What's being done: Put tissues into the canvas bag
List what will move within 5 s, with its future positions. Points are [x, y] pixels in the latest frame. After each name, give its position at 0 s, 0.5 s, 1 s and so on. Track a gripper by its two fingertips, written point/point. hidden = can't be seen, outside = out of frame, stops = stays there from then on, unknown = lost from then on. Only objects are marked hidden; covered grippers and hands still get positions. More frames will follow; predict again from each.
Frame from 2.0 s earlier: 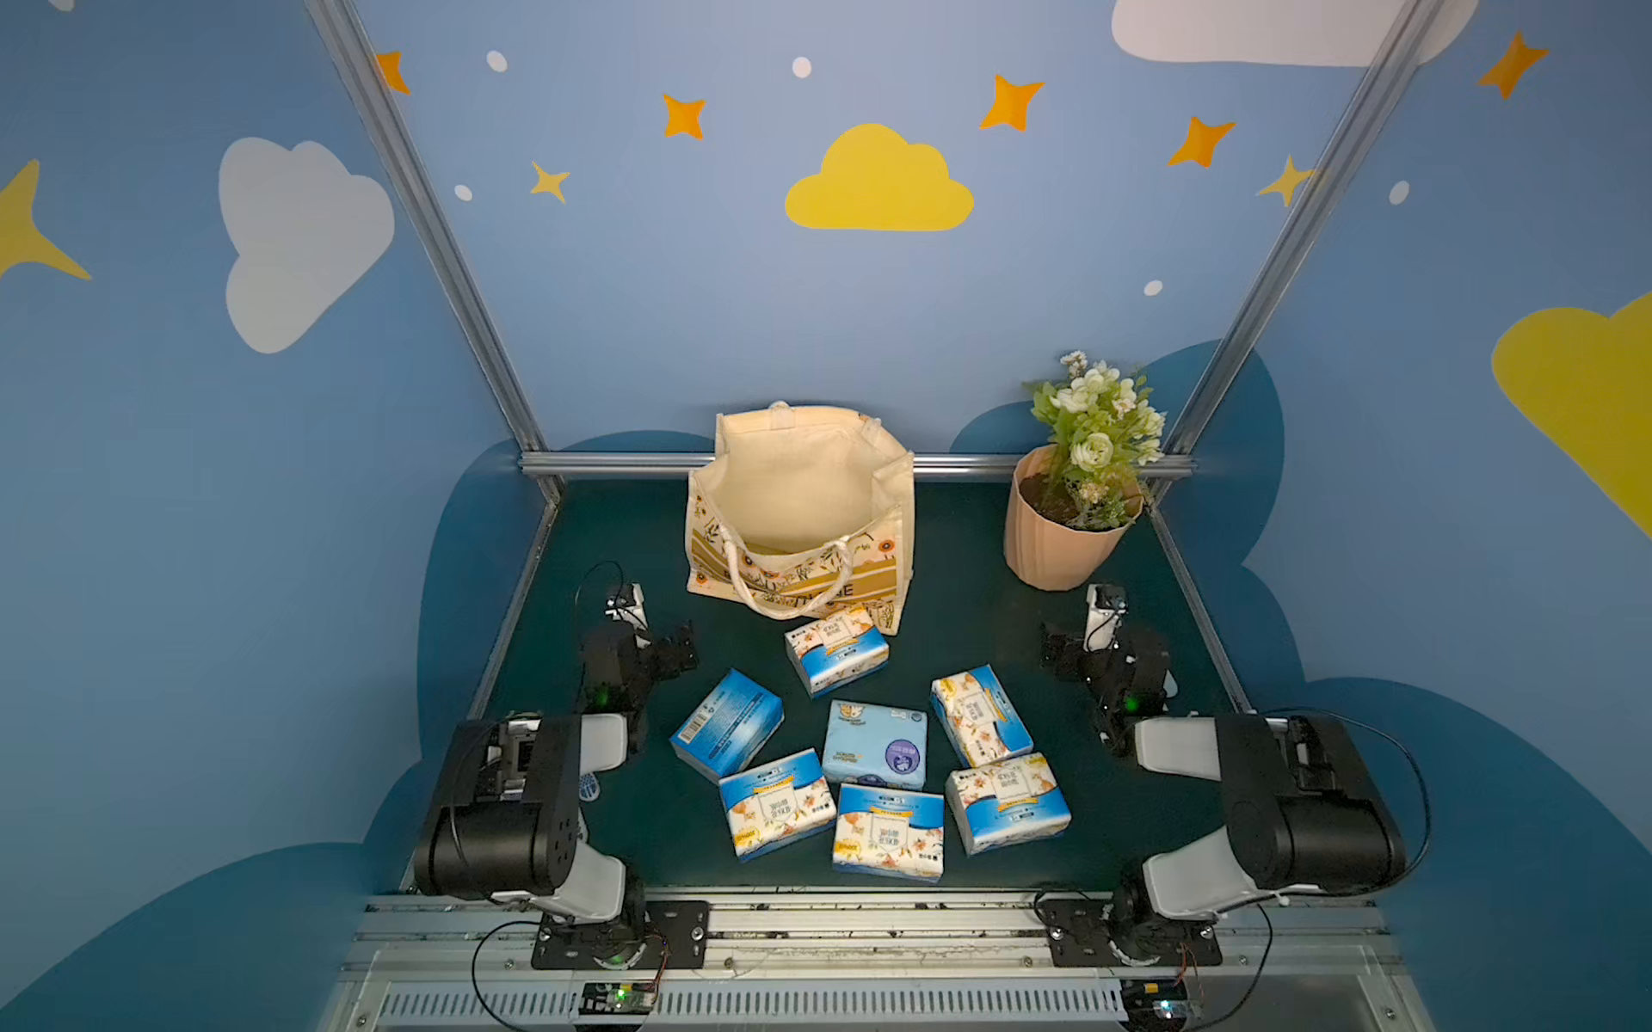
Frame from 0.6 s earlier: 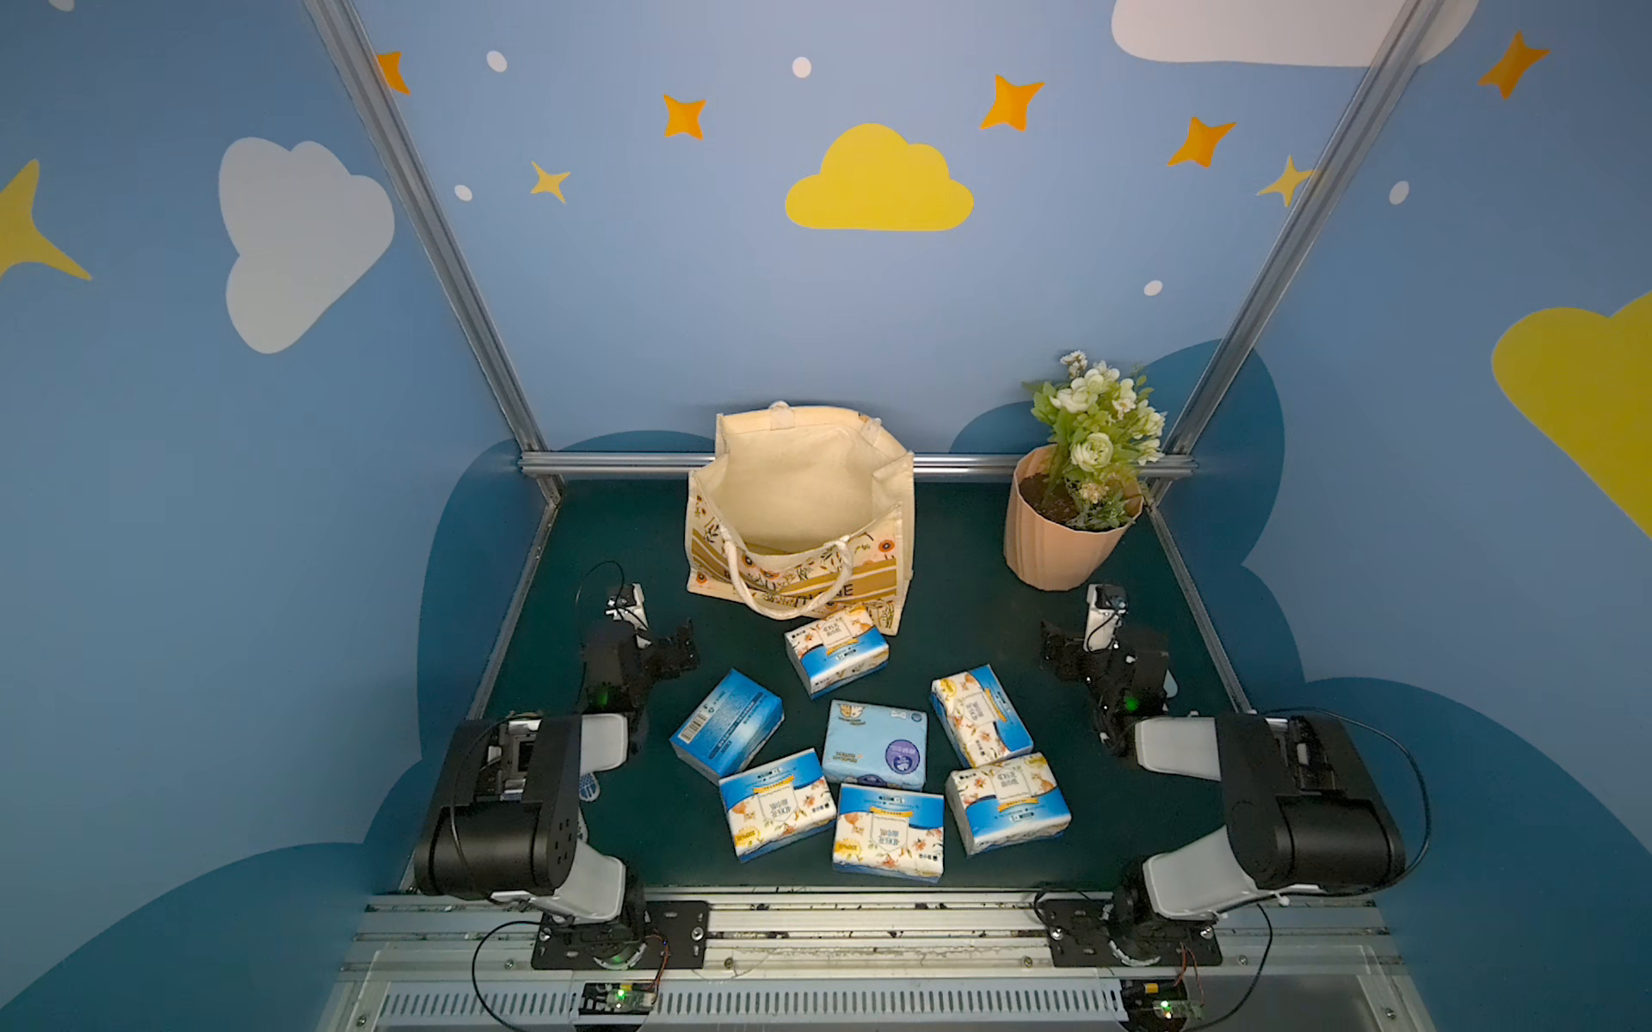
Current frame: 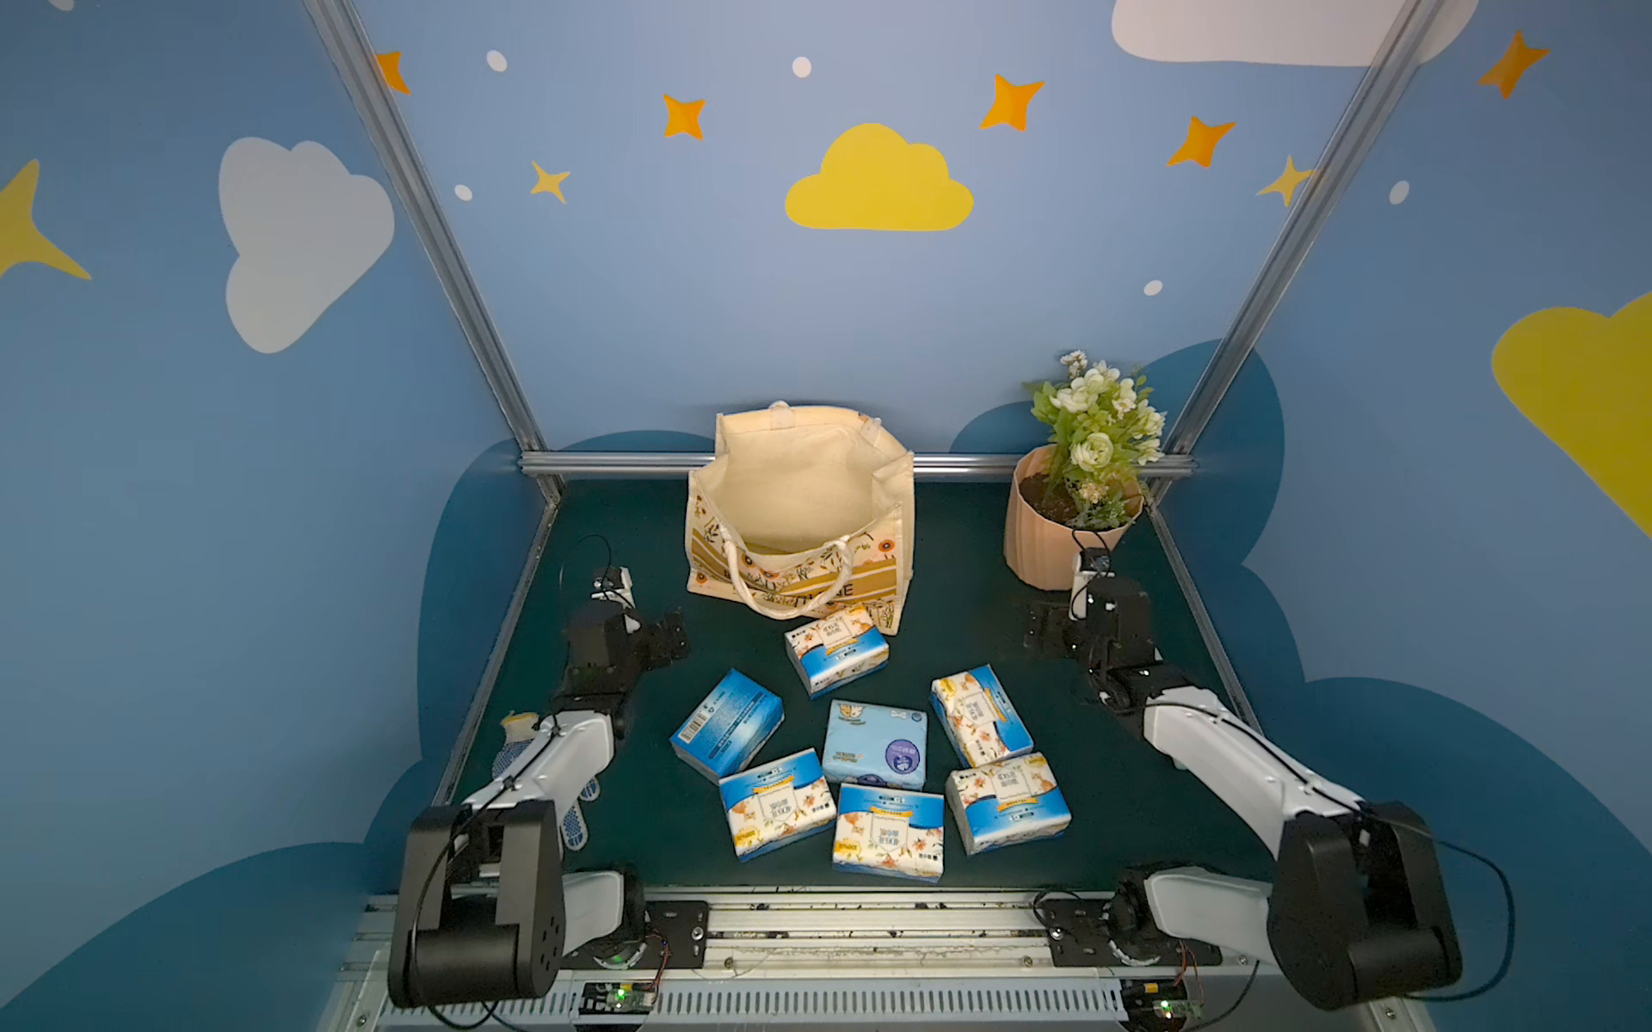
blue tissue pack: [728, 725] [728, 725] [728, 725] [728, 725] [728, 725] [728, 725] [727, 725] [721, 727] [714, 723] [708, 712] [716, 687]
robot's left gripper: [618, 624]/[679, 613] [628, 647]/[692, 647] [648, 656]/[708, 663] [666, 669]/[722, 689] [704, 689]/[751, 728] [702, 689]/[754, 727] [707, 693]/[757, 732] [708, 700]/[755, 738] [704, 694]/[743, 723] [692, 678]/[735, 711] [700, 654]/[744, 690]
robot's right gripper: [1033, 605]/[1094, 611] [994, 647]/[1046, 660] [964, 705]/[1022, 702] [960, 701]/[1020, 694] [973, 692]/[1035, 690] [980, 689]/[1043, 692] [988, 694]/[1050, 699] stops

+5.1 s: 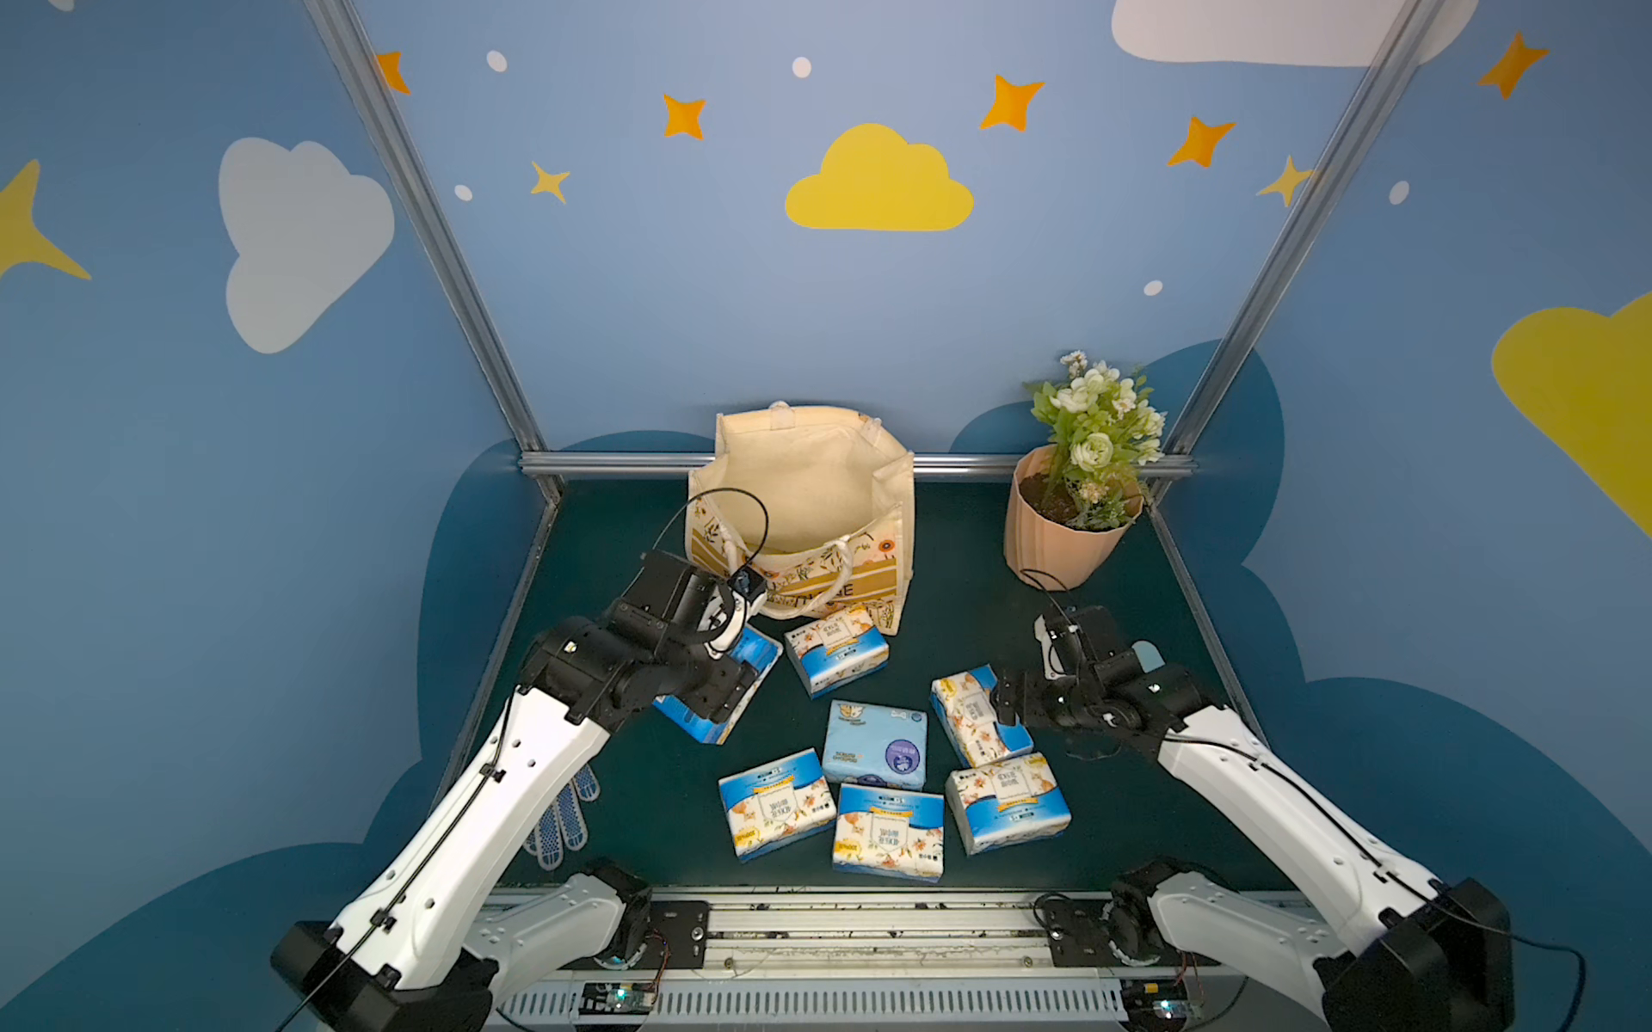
blue tissue pack: [718, 681] [749, 599] [823, 457] [787, 475] [797, 514] [813, 540] stops
robot's left gripper: [703, 644]/[748, 681] [733, 557]/[781, 597] [798, 418]/[849, 452] [761, 447]/[810, 470] [763, 461]/[821, 488] [769, 430]/[828, 460] [776, 436]/[842, 475] [779, 506]/[839, 549] [782, 520]/[841, 564] [777, 538]/[835, 582] [774, 542]/[833, 586]
robot's right gripper: [995, 697]/[1056, 704] [995, 698]/[1057, 706] [993, 695]/[1054, 706] [1000, 696]/[1061, 708] [999, 697]/[1060, 708] [995, 700]/[1057, 707] [968, 702]/[1025, 697] [953, 712]/[1008, 703] [946, 722]/[1001, 711] stops

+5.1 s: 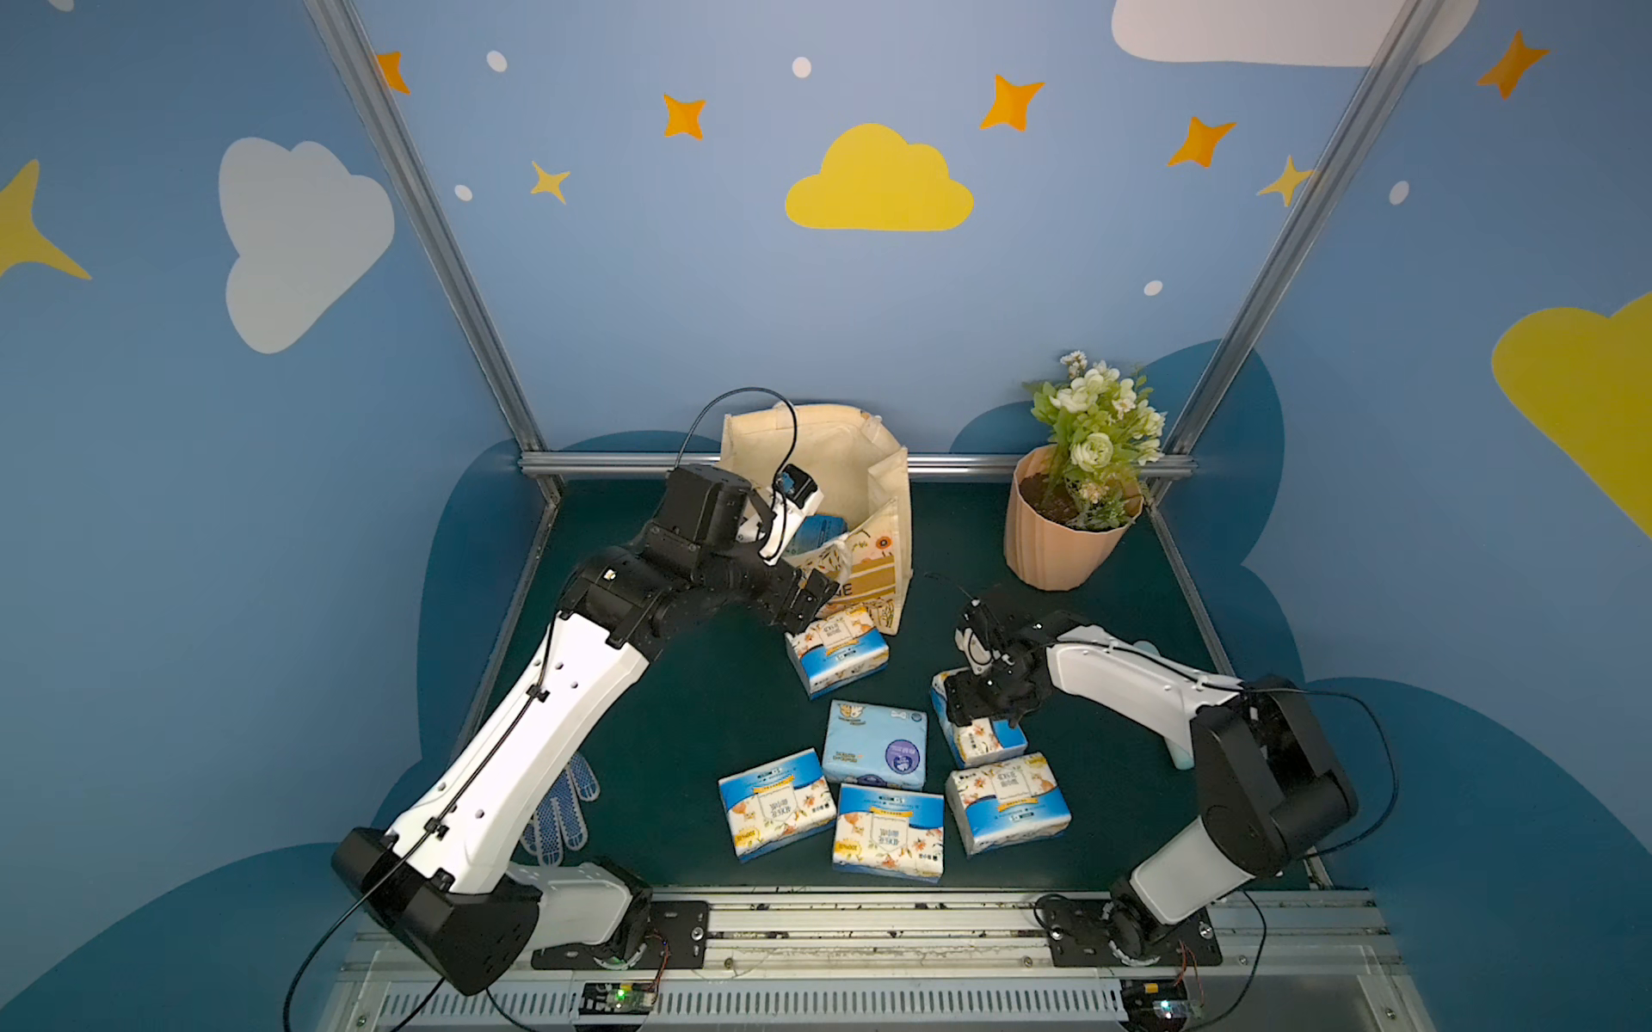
white, blue and orange tissue pack: [978, 715] [983, 700] [983, 635] [961, 549] [891, 478] [821, 455] [802, 459] [804, 478] [787, 525] [768, 548] [763, 544]
robot's left gripper: [774, 543]/[833, 586] [755, 565]/[814, 607] [724, 609]/[781, 655] [712, 637]/[768, 680] [712, 639]/[768, 679] [714, 635]/[770, 672] [717, 634]/[773, 671] [721, 632]/[776, 668] [721, 632]/[776, 669] [721, 630]/[776, 667] [717, 697]/[750, 765]
robot's right gripper: [952, 715]/[996, 708] [955, 700]/[997, 694] [958, 639]/[1001, 634] [939, 543]/[981, 535] [864, 466]/[905, 451] [786, 457]/[824, 437] [776, 454]/[817, 436] [781, 456]/[827, 440] [779, 455]/[826, 438] [776, 450]/[825, 431] [878, 384]/[947, 365]

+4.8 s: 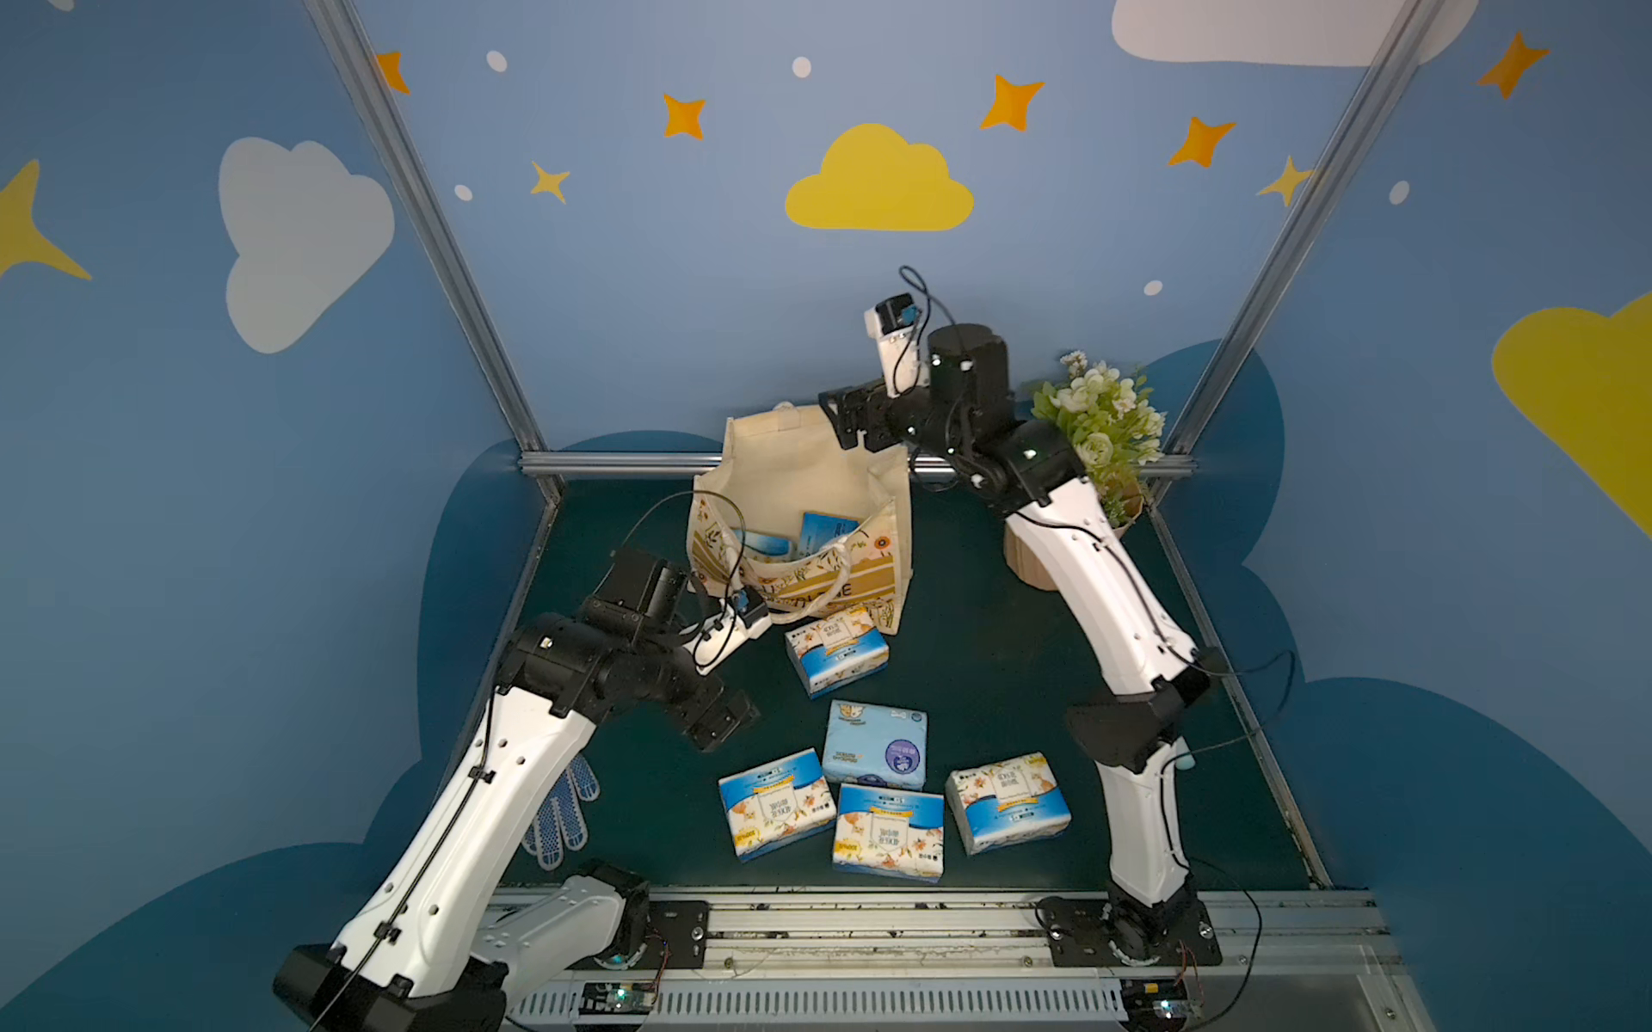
white, blue and orange tissue pack: [777, 802] [777, 802] [777, 803] [777, 804] [777, 805] [777, 803] [777, 797] [810, 746] [878, 650] [873, 482] [802, 449]
robot's left gripper: [712, 658]/[754, 717] [734, 745]/[755, 817] [774, 762]/[796, 831] [776, 764]/[798, 833] [776, 765]/[797, 834] [778, 769]/[797, 829] [780, 764]/[796, 816] [813, 704]/[834, 759] [872, 608]/[897, 662] [867, 405]/[913, 457] [755, 407]/[804, 436]
robot's right gripper: [821, 396]/[882, 376] [968, 545]/[1037, 533] [1074, 649]/[1147, 658] [1077, 669]/[1149, 678] [1077, 671]/[1150, 681] [1073, 677]/[1145, 686] [1073, 680]/[1144, 690] [1073, 681]/[1144, 691] [1067, 691]/[1139, 702] [1056, 688]/[1127, 698] [1055, 687]/[1126, 697]

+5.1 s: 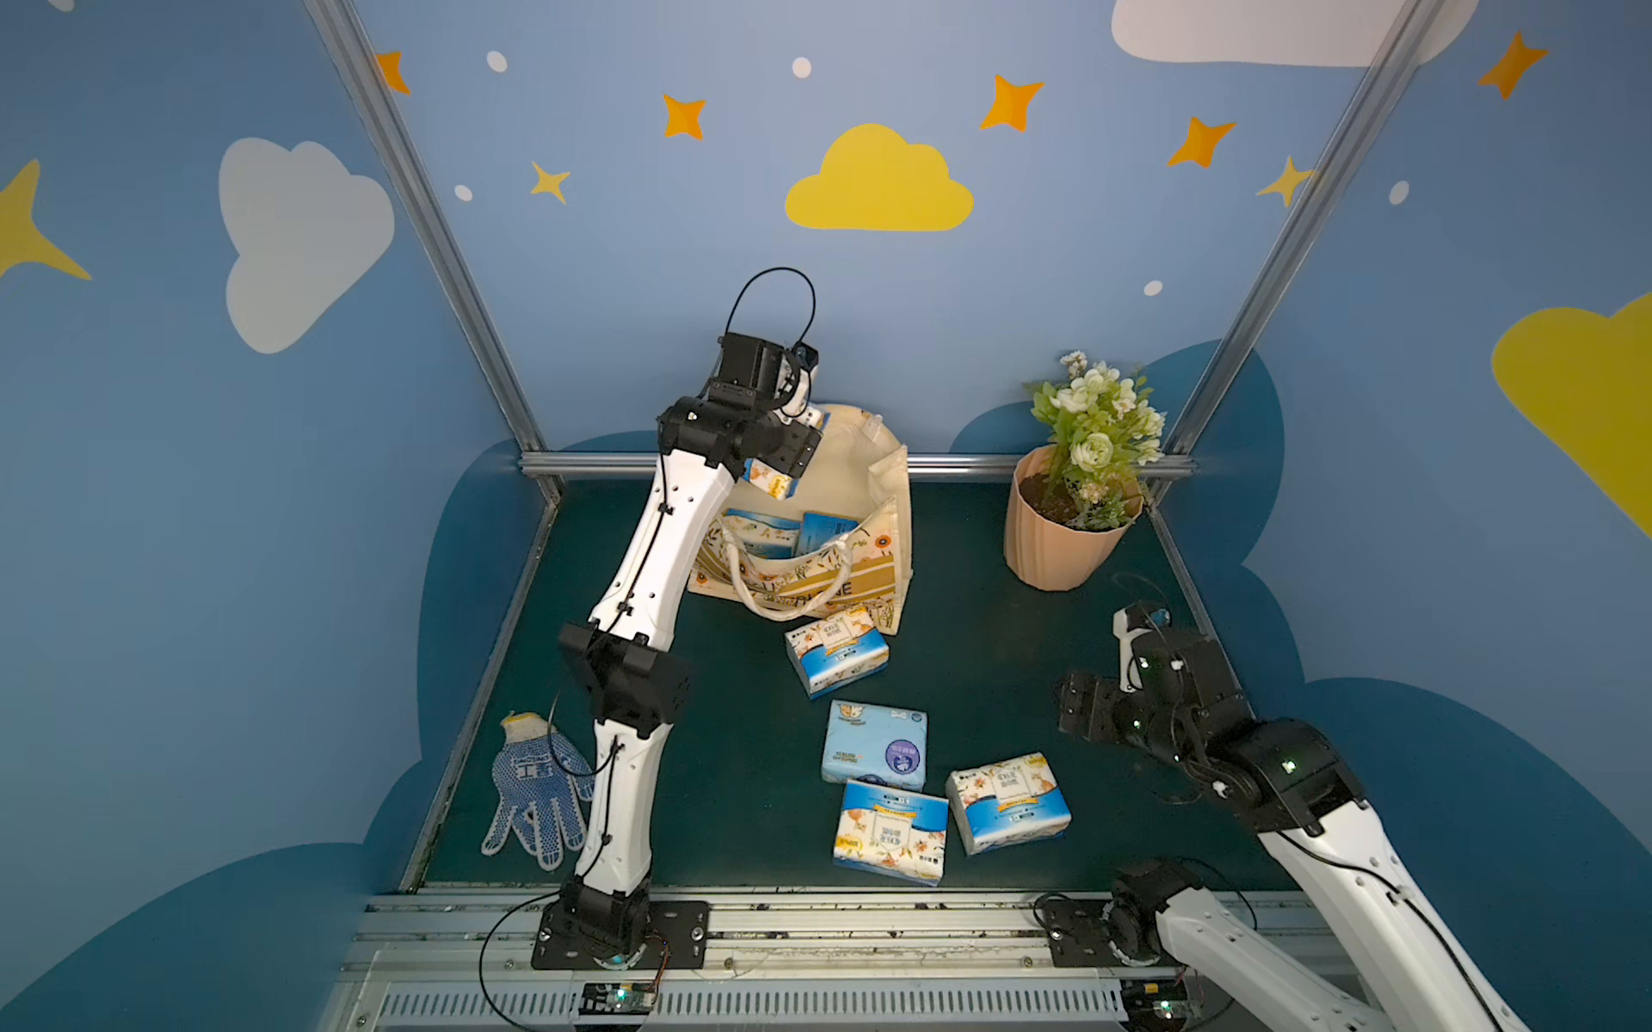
white, blue and orange tissue pack: [785, 449] [800, 488] [783, 505] stops
robot's left gripper: [760, 416]/[808, 444] [779, 454]/[822, 485] [749, 459]/[796, 497] [759, 459]/[807, 496] [795, 422]/[849, 467] [774, 447]/[834, 500] [827, 663]/[856, 734] [876, 780]/[882, 859] [911, 777]/[911, 856] stops
robot's right gripper: [1054, 687]/[1124, 697] [1054, 688]/[1123, 698] [1052, 689]/[1121, 699] [1051, 690]/[1120, 700] [1048, 691]/[1118, 702] [1042, 721]/[1112, 745] [1041, 723]/[1108, 757] [1129, 652]/[1194, 699] [1119, 667]/[1181, 711] [1112, 673]/[1172, 717] [1101, 682]/[1160, 725]

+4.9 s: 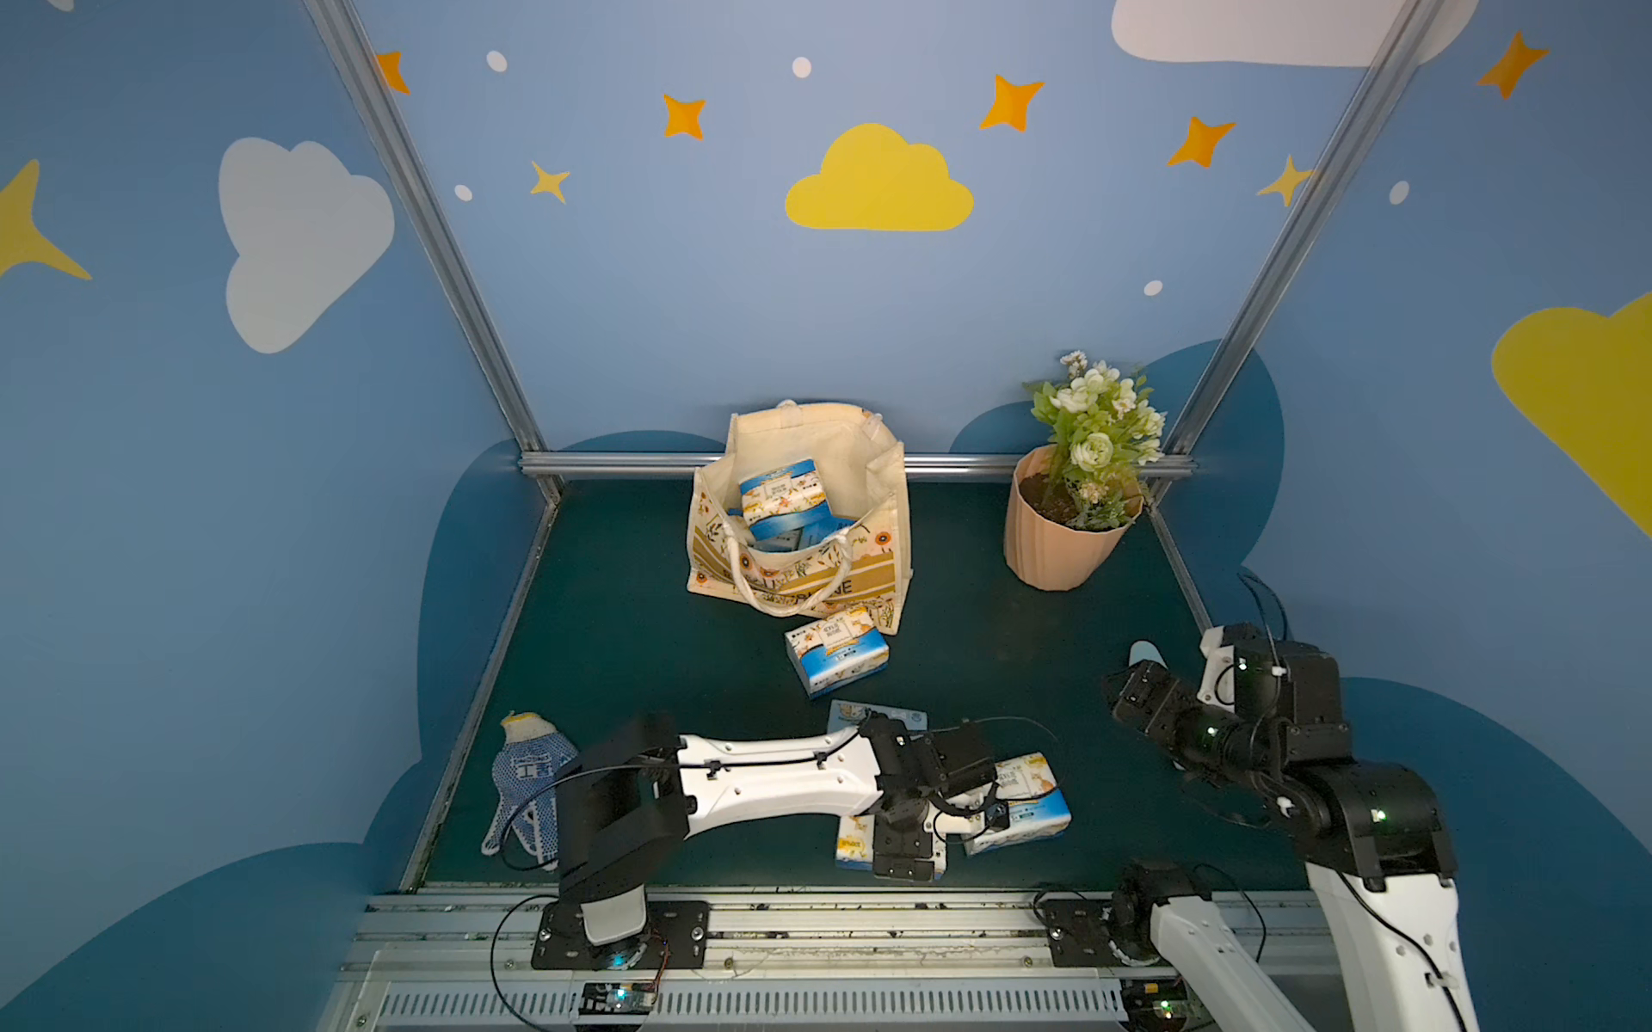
white, blue and orange tissue pack: [891, 831] [891, 831] [892, 829] [913, 797] [913, 711] [871, 590] [830, 469] [811, 453] [811, 484] [792, 519] [790, 534]
robot's left gripper: [912, 788]/[909, 866] [904, 798]/[901, 872] [904, 803]/[903, 863] [925, 772]/[929, 830] [927, 677]/[943, 733] [909, 538]/[938, 588] [825, 400]/[870, 433] [790, 427]/[832, 451] [795, 452]/[839, 481] [794, 447]/[843, 479] [786, 407]/[842, 443]

